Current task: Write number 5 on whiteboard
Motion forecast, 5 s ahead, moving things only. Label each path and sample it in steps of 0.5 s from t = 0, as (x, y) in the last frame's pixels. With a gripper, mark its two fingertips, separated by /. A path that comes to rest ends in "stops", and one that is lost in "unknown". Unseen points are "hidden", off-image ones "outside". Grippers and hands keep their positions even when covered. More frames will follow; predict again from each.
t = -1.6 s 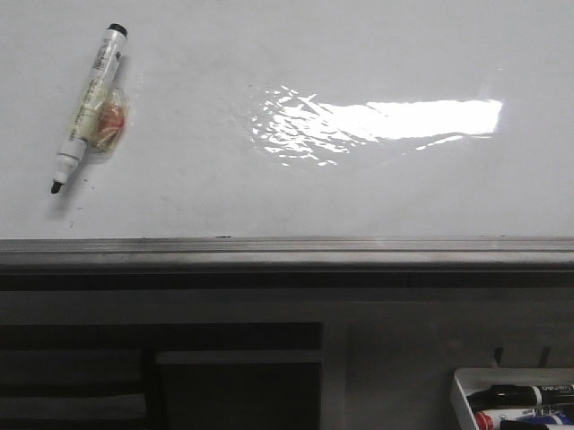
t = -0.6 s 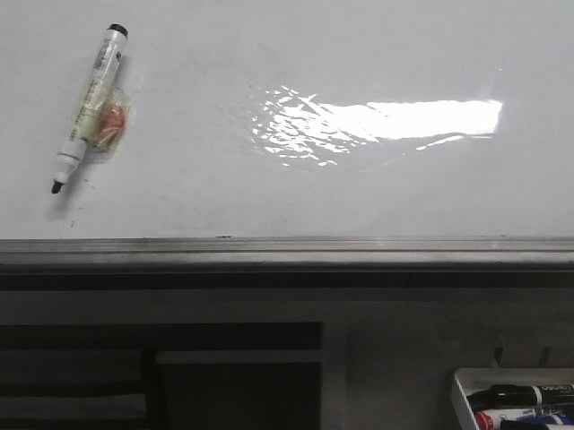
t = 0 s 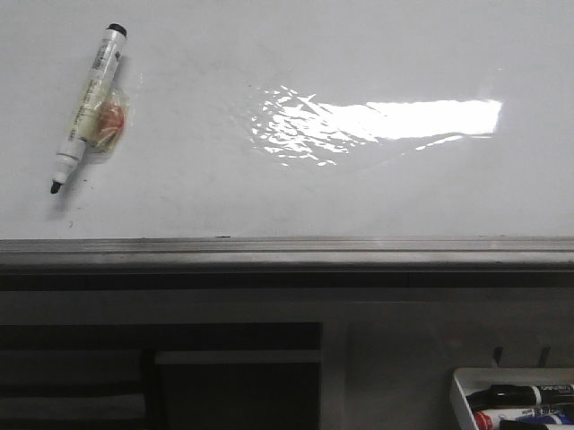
white marker with taped red magnet: (91, 108) (91, 108) (91, 108) (91, 108) (91, 108) (91, 108) (91, 108) (140, 118) (222, 132) (247, 120) (247, 119)
left gripper: outside outside outside outside outside outside (92, 156)/(70, 143) (125, 176)/(105, 156) (189, 198)/(170, 160) (226, 183)/(203, 131) (225, 184)/(201, 132)
right gripper: outside outside outside outside outside outside outside outside outside (251, 100)/(350, 113) (264, 85)/(331, 94)

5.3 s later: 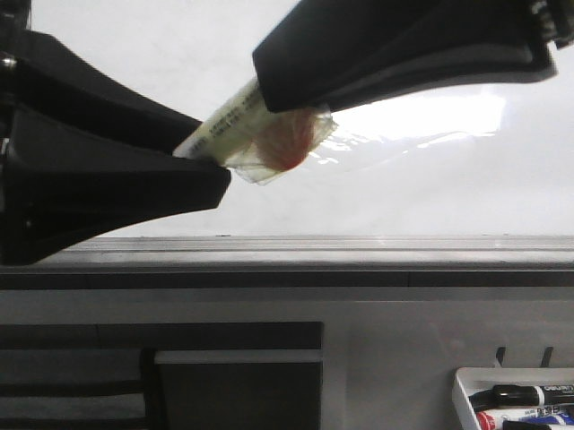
white marker with taped red magnet: (246, 122) (276, 72) (276, 7) (280, 56) (283, 121) (227, 22) (254, 43) (296, 35) (232, 77) (218, 102) (220, 106)
left gripper: (224, 186)/(199, 134) (126, 125)/(95, 63) outside outside outside outside outside outside (139, 113)/(100, 63) (196, 154)/(169, 111) (207, 161)/(187, 126)
right gripper: (262, 82)/(321, 91) (290, 39)/(335, 52) outside outside (282, 97)/(314, 100) (227, 2)/(264, 5) (250, 17)/(283, 23) (294, 11)/(326, 17) (230, 41)/(274, 44) (212, 66)/(261, 65) (214, 70)/(263, 68)

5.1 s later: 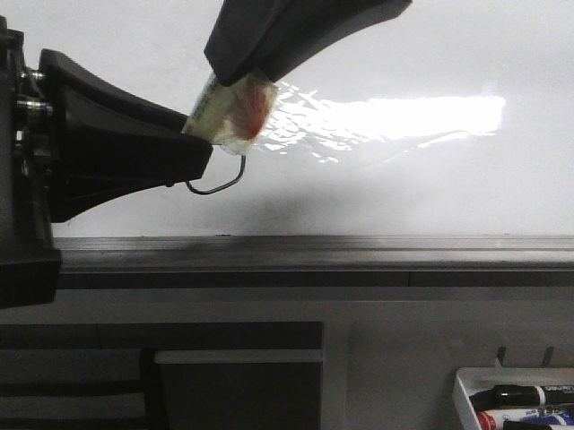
white marker with taped red magnet: (221, 106) (164, 104) (107, 103) (105, 136) (98, 157) stops
left gripper: (206, 159)/(187, 127) (159, 153)/(137, 88) (111, 146)/(88, 48) (117, 169)/(99, 76) (113, 134)/(70, 30) outside outside outside outside outside outside

